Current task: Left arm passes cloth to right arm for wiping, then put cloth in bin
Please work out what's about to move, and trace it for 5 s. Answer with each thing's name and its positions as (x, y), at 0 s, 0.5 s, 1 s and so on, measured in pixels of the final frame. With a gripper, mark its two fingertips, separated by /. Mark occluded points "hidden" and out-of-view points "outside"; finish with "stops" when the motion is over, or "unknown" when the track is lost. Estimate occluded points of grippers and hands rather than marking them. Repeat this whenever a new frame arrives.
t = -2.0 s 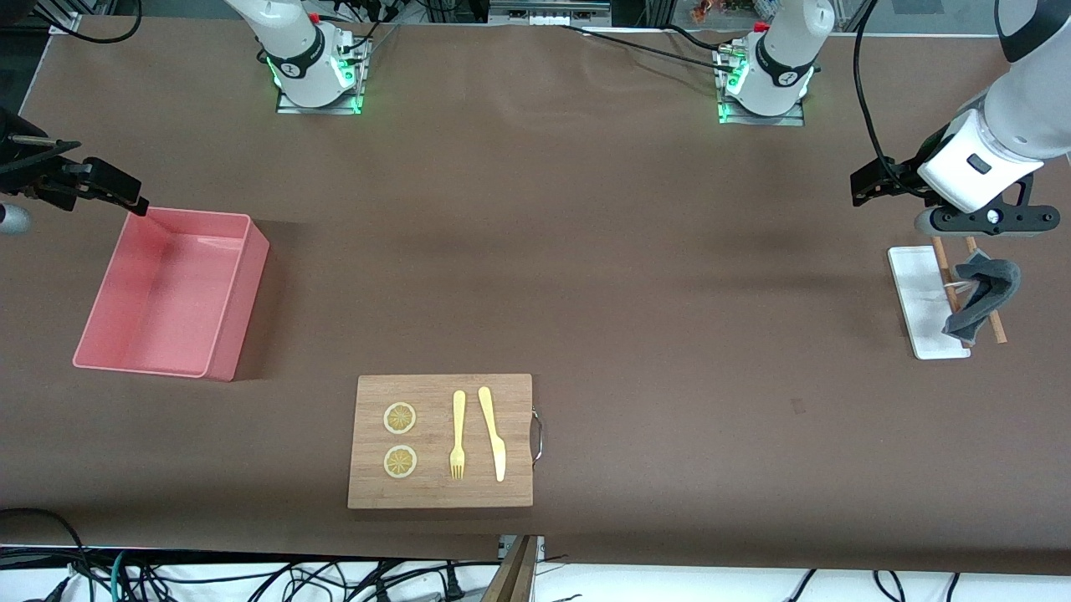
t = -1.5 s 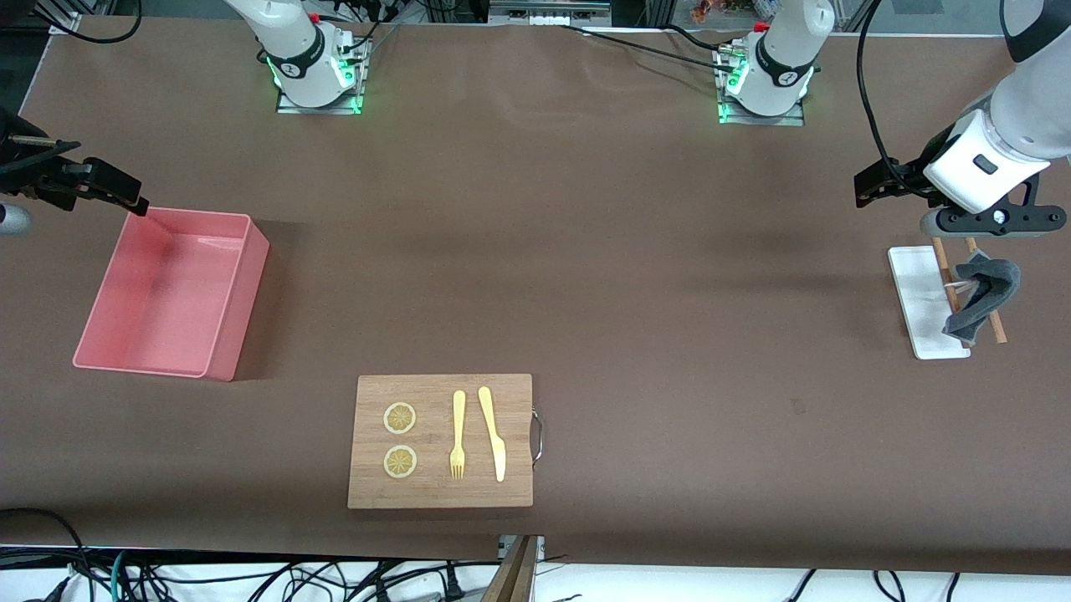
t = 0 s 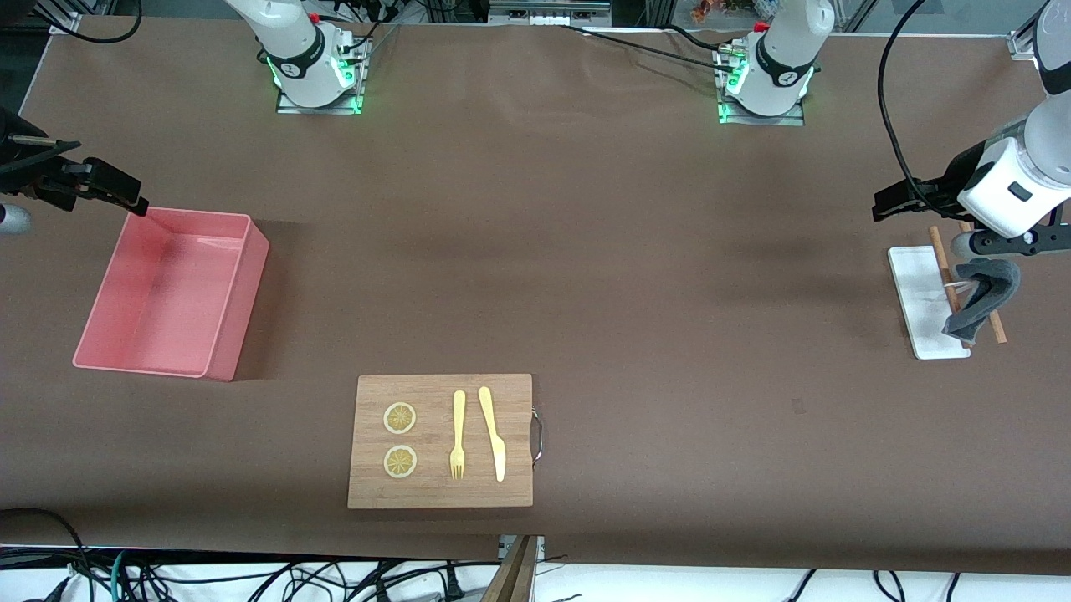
dark grey cloth: (984, 296) (984, 296) (984, 296) (984, 296) (984, 296) (984, 296) (984, 296) (981, 296) (980, 296) (957, 297) (899, 298)
robot's left gripper: (877, 214)/(939, 209) (883, 217)/(945, 211) (882, 219)/(943, 214) (884, 221)/(946, 215) (944, 266)/(1007, 265) (977, 296)/(1039, 293) (1011, 291)/(1069, 277) (986, 289)/(1035, 273) (981, 281)/(1019, 271) (995, 274)/(997, 274) (985, 269)/(987, 269)

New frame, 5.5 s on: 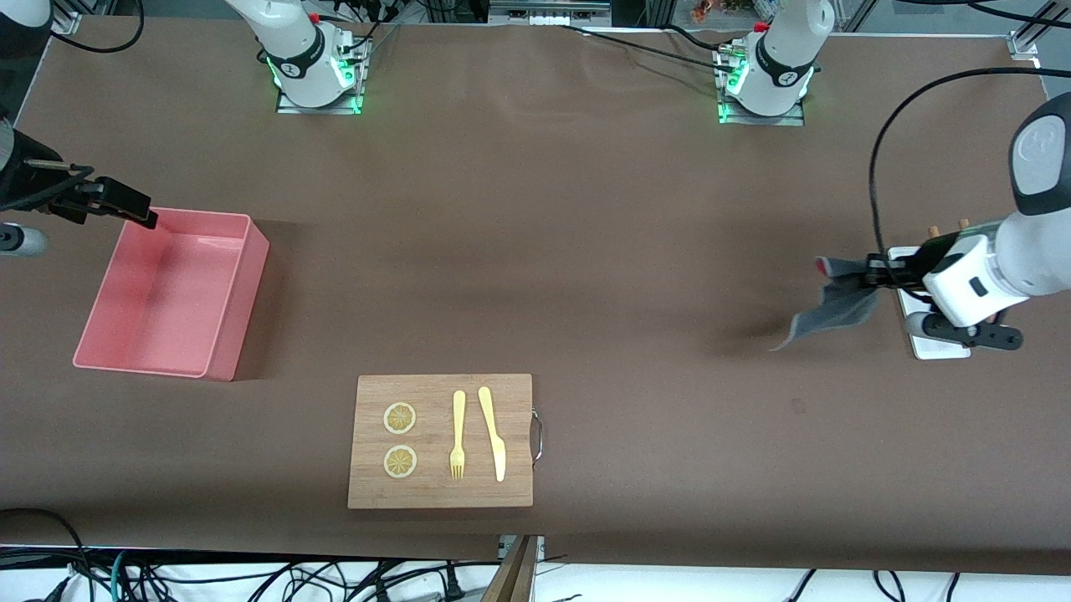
dark grey cloth: (837, 299) (708, 279) (579, 259) (486, 245) (488, 247) (490, 249) (493, 251) (496, 252) (498, 252) (500, 252) (514, 256)
robot's left gripper: (861, 280)/(863, 281) (687, 247)/(689, 247) (547, 215)/(549, 214) (488, 221)/(490, 219) (491, 224)/(492, 223) (492, 225)/(493, 224) (494, 228)/(496, 226) (495, 228)/(497, 227) (497, 231)/(499, 230) (498, 231)/(499, 230) (523, 241)/(524, 239)
robot's right gripper: (87, 218)/(152, 223) (127, 236)/(189, 238) (198, 257)/(254, 267) (283, 265)/(329, 287) (334, 244)/(364, 284) (383, 218)/(396, 273) (425, 196)/(433, 255) (449, 195)/(456, 252) (465, 192)/(470, 238) (474, 213)/(474, 215) (475, 215)/(475, 217)

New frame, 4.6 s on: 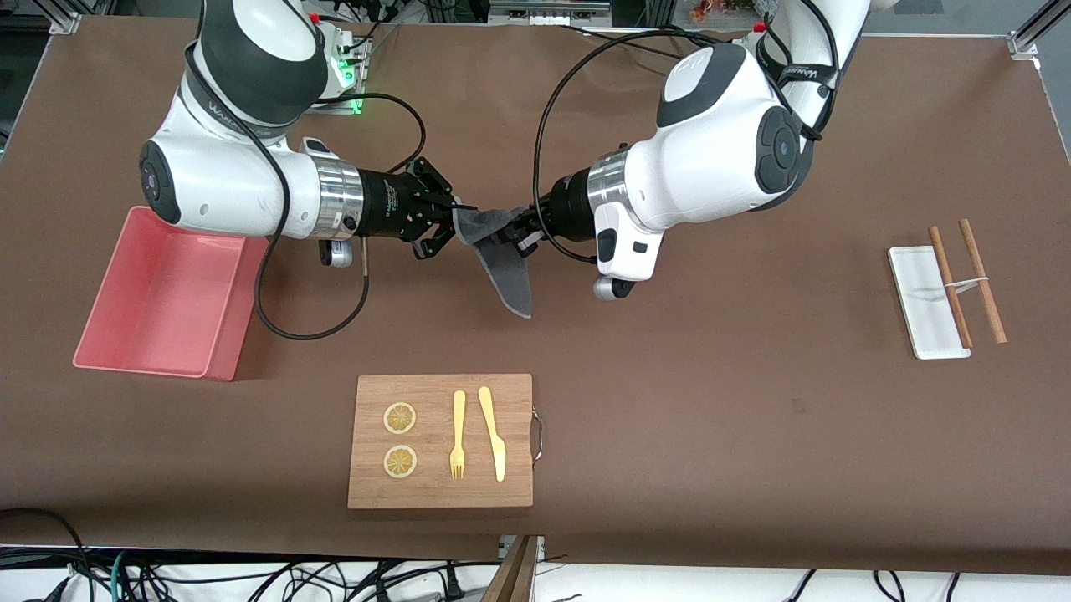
dark grey cloth: (500, 252) (515, 256) (507, 255) (479, 252) (491, 267) (493, 272) (457, 279) (413, 288) (368, 296) (389, 293) (432, 286)
robot's left gripper: (498, 231)/(499, 230) (529, 243)/(530, 241) (534, 249)/(542, 239) (564, 269)/(598, 231) (626, 266)/(666, 232) (769, 268)/(808, 238) (844, 211)/(893, 191) (855, 208)/(913, 199) (861, 225)/(924, 220) (866, 228)/(929, 223) (870, 232)/(933, 227)
robot's right gripper: (474, 214)/(474, 215) (476, 216)/(476, 217) (479, 217)/(479, 218) (476, 221)/(477, 222) (481, 232)/(482, 232) (472, 238)/(472, 238) (396, 278)/(397, 279) (316, 296)/(317, 296) (299, 301)/(300, 301) (367, 299)/(368, 300) (470, 266)/(471, 266)

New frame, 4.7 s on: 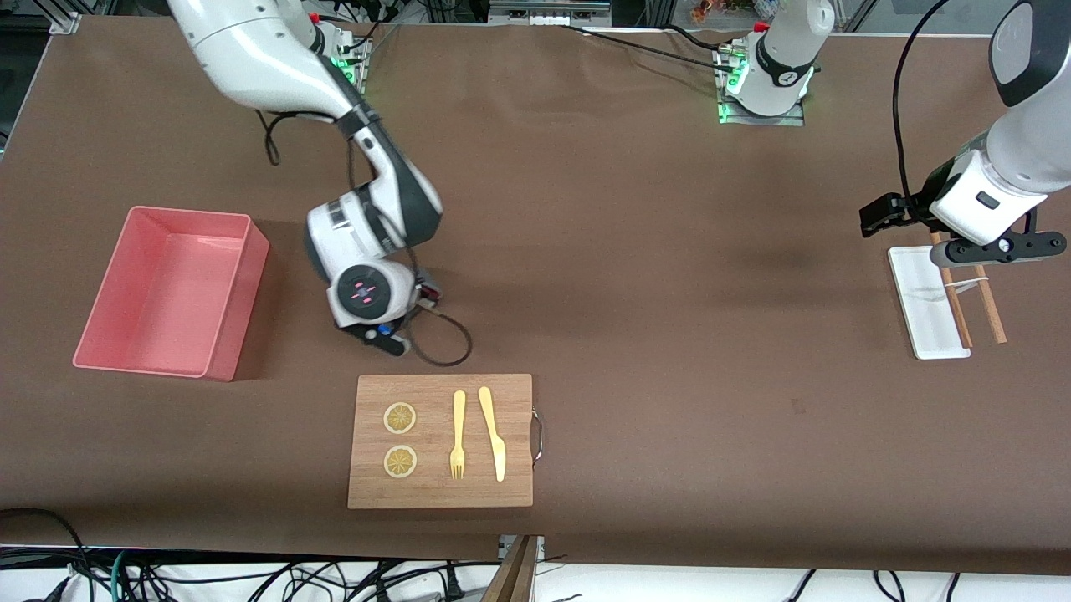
dark grey cloth: (402, 291) (448, 283) (493, 275) (473, 277) (400, 288) (336, 300) (246, 279) (154, 246) (164, 272) (202, 284) (203, 293)
robot's right gripper: (407, 290)/(408, 290) (498, 258)/(499, 258) (522, 256)/(523, 256) (433, 276)/(434, 277) (336, 293)/(336, 293) (287, 296)/(288, 296) (192, 261)/(193, 261) (47, 220)/(49, 220) (114, 262)/(115, 262) (158, 289)/(168, 288) (100, 294)/(151, 292)

